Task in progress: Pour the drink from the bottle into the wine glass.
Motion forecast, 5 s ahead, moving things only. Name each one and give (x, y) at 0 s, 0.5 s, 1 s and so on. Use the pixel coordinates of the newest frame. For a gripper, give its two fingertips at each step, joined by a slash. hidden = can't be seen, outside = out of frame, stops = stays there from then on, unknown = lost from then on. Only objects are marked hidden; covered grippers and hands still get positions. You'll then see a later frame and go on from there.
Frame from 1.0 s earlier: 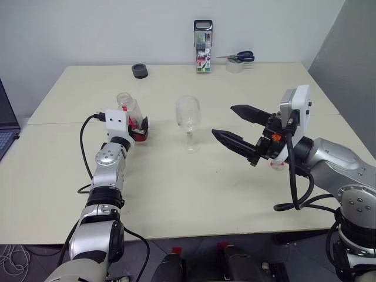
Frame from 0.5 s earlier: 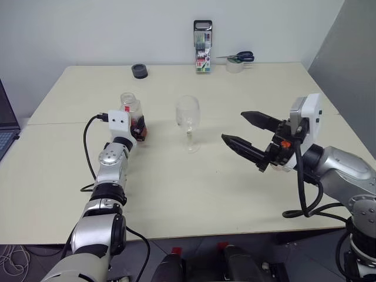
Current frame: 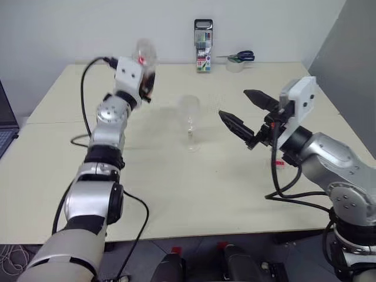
clear plastic drink bottle with red label: (145, 68) (150, 69) (151, 74) (156, 76) (158, 78) (159, 79) (159, 77) (158, 76) stops
left gripper: (133, 66)/(154, 72) (142, 59)/(160, 77) (153, 61)/(156, 82) (161, 62)/(159, 83) (164, 65)/(160, 86) (164, 67)/(160, 87) (164, 64)/(157, 84) (162, 62)/(155, 82) (161, 61)/(154, 81) stops
right gripper: (219, 111)/(243, 91) (205, 123)/(227, 99) (202, 133)/(223, 109) (207, 142)/(226, 121) (215, 129)/(236, 112) (218, 118)/(241, 101) (217, 118)/(240, 101) (216, 117)/(239, 99) (214, 117)/(238, 98) stops

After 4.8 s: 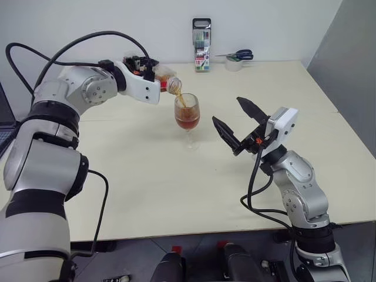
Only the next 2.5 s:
clear plastic drink bottle with red label: (156, 75) (156, 73) (125, 63) (111, 113) (113, 121) (114, 126)
left gripper: (159, 62)/(152, 81) (159, 59)/(156, 81) (116, 61)/(139, 65) (102, 115)/(121, 110) (107, 126)/(130, 123) (110, 133)/(136, 131)
right gripper: (213, 116)/(237, 97) (210, 119)/(234, 100) (207, 136)/(226, 109) (203, 157)/(216, 130) stops

